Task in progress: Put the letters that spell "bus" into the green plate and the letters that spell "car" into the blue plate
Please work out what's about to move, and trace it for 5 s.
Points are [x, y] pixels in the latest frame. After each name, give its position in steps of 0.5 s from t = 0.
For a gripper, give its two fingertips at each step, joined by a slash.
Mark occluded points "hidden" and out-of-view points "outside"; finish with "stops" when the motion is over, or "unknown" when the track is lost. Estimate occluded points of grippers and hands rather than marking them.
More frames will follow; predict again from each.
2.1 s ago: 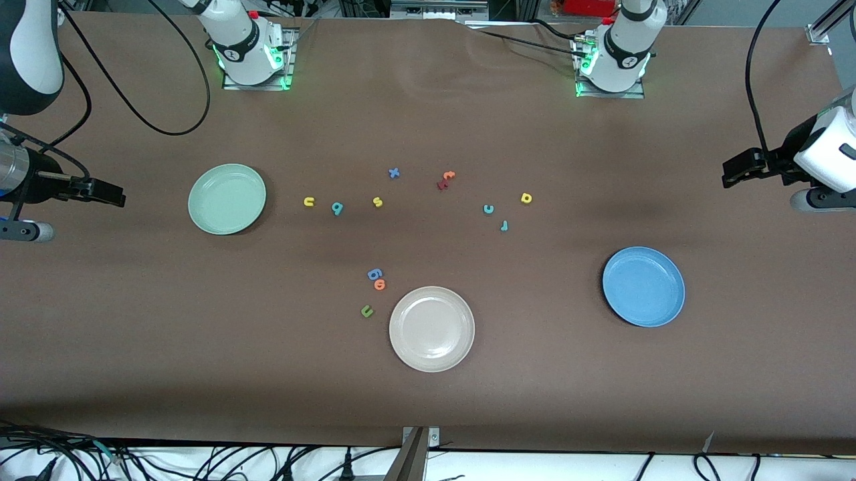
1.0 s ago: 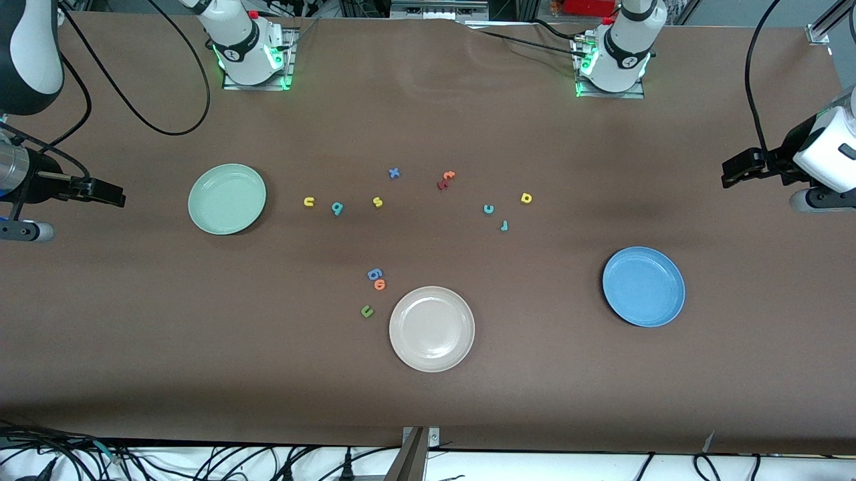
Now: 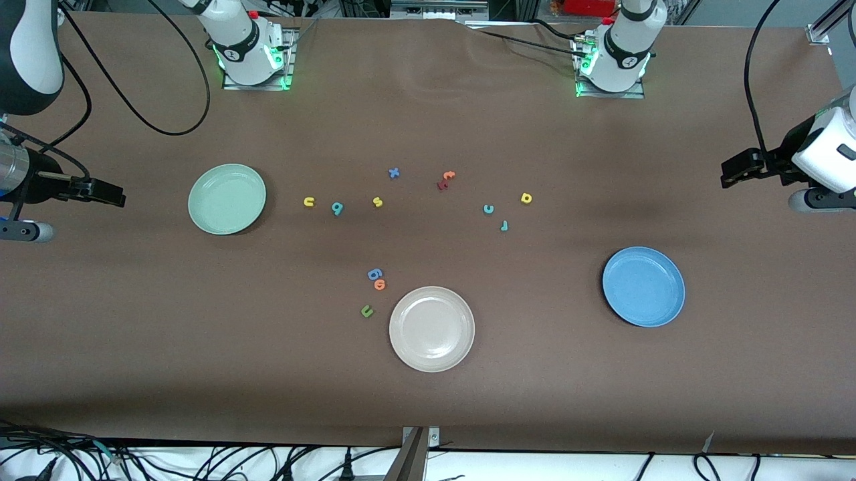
robot's right gripper: [72, 196]/[122, 202] [72, 196]/[122, 202] [72, 196]/[122, 202] [72, 196]/[122, 202] [72, 196]/[122, 202] [72, 196]/[122, 202] [72, 196]/[122, 202] [103, 198]/[153, 202] [183, 204]/[228, 211] [258, 194]/[296, 207] [298, 188]/[329, 203]

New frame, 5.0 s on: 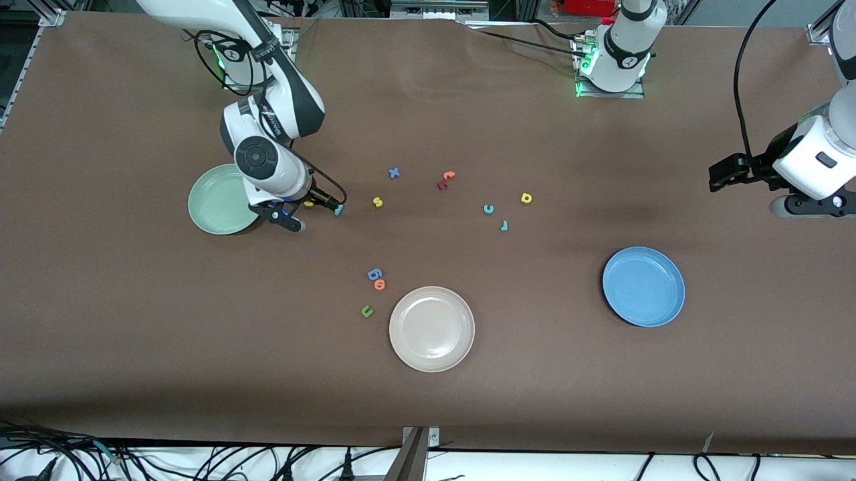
robot's left gripper: [712, 186]/[767, 185] [646, 195]/[693, 200] [560, 211]/[601, 220] [514, 209]/[548, 221] [512, 192]/[542, 207] [517, 185]/[546, 200] [514, 185]/[539, 198] [515, 189]/[534, 199] [518, 192]/[527, 197] [518, 192]/[527, 197] [541, 213]/[550, 219]
robot's right gripper: [299, 188]/[329, 203] [320, 190]/[346, 208] [329, 200]/[346, 212] [334, 205]/[345, 213] [333, 205]/[341, 211] [264, 202]/[273, 207] [210, 198]/[220, 201] [204, 195]/[214, 197] [200, 194]/[221, 198] [242, 194]/[276, 204] [283, 194]/[314, 207]

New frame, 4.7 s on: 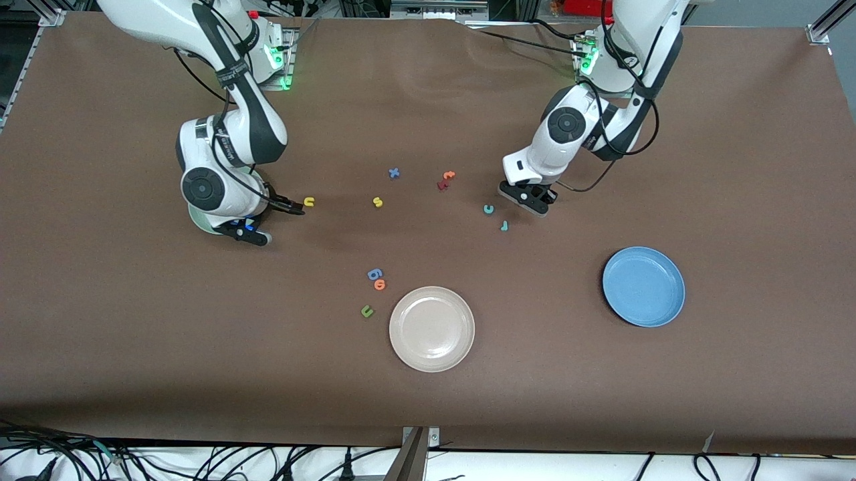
yellow letter u: [309, 202] hidden hidden hidden hidden hidden hidden hidden hidden [231, 183] [231, 183]
robot's left gripper: [519, 196]/[528, 201] [565, 228]/[574, 235] [616, 257]/[625, 265] [630, 276]/[645, 288] [608, 271]/[637, 296] [531, 250]/[561, 270] [483, 219]/[514, 232] [486, 214]/[516, 226] [490, 215]/[513, 224] [495, 218]/[510, 224] [500, 220]/[507, 223]
robot's right gripper: [261, 195]/[294, 206] [288, 193]/[317, 207] [294, 196]/[317, 207] [303, 199]/[312, 203] [296, 197]/[305, 202] [227, 189]/[236, 193] [224, 180]/[234, 184] [214, 184]/[245, 194] [283, 182]/[313, 200] [342, 185]/[365, 206] [364, 186]/[386, 207]

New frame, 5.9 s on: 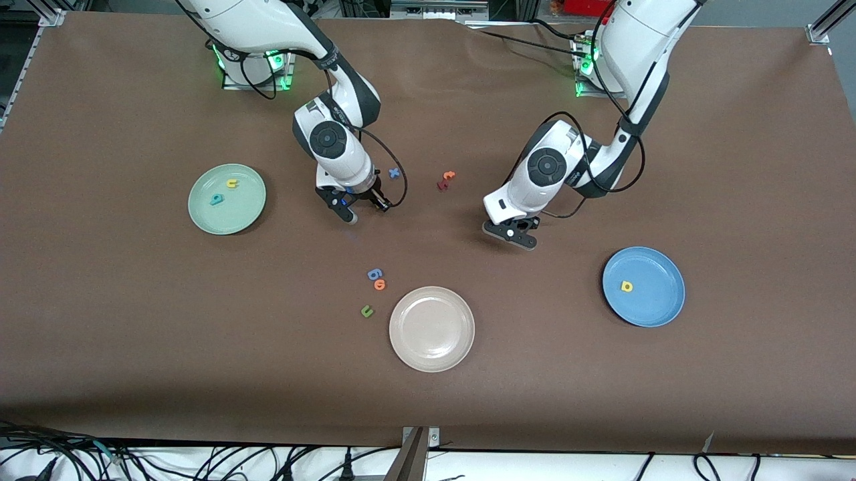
robot's left gripper: [504, 222]/[508, 224] [510, 226]/[514, 228] [556, 244]/[560, 246] [626, 265]/[630, 268] [644, 284]/[649, 289] [621, 274]/[645, 297] [543, 245]/[572, 266] [476, 204]/[509, 219] [467, 193]/[498, 207] [472, 194]/[502, 208] [477, 196]/[504, 209]
robot's right gripper: [378, 199]/[384, 205] [358, 201]/[365, 208] [282, 196]/[291, 202] [230, 183]/[240, 187] [230, 180]/[240, 183] [223, 179]/[246, 187] [199, 181]/[235, 191] [154, 189]/[196, 198] [104, 194]/[151, 196] [98, 191]/[145, 194] [95, 192]/[143, 194]

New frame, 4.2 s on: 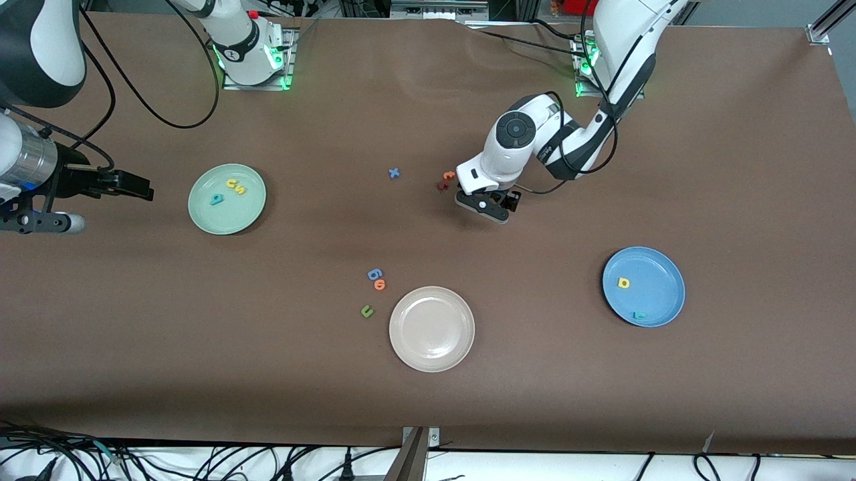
robot's left gripper: [470, 193]/[501, 207] [474, 195]/[504, 209] [479, 197]/[503, 209] [480, 197]/[503, 209] [482, 199]/[500, 208] [486, 201]/[497, 207] [487, 202]/[496, 207] [487, 202]/[496, 207] [497, 212]/[506, 216] [523, 230]/[531, 235] [587, 250]/[595, 257]

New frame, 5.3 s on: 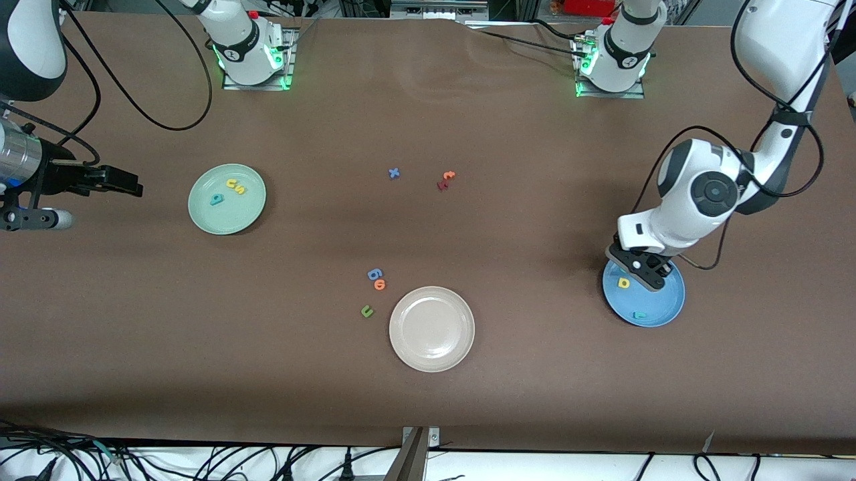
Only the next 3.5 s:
robot's left gripper: [624, 262]/[633, 270] [640, 273]/[658, 287] [633, 257]/[667, 275] [642, 222]/[685, 233] [674, 199]/[723, 207] [697, 196]/[748, 202] [713, 184]/[766, 187] [733, 175]/[790, 179]

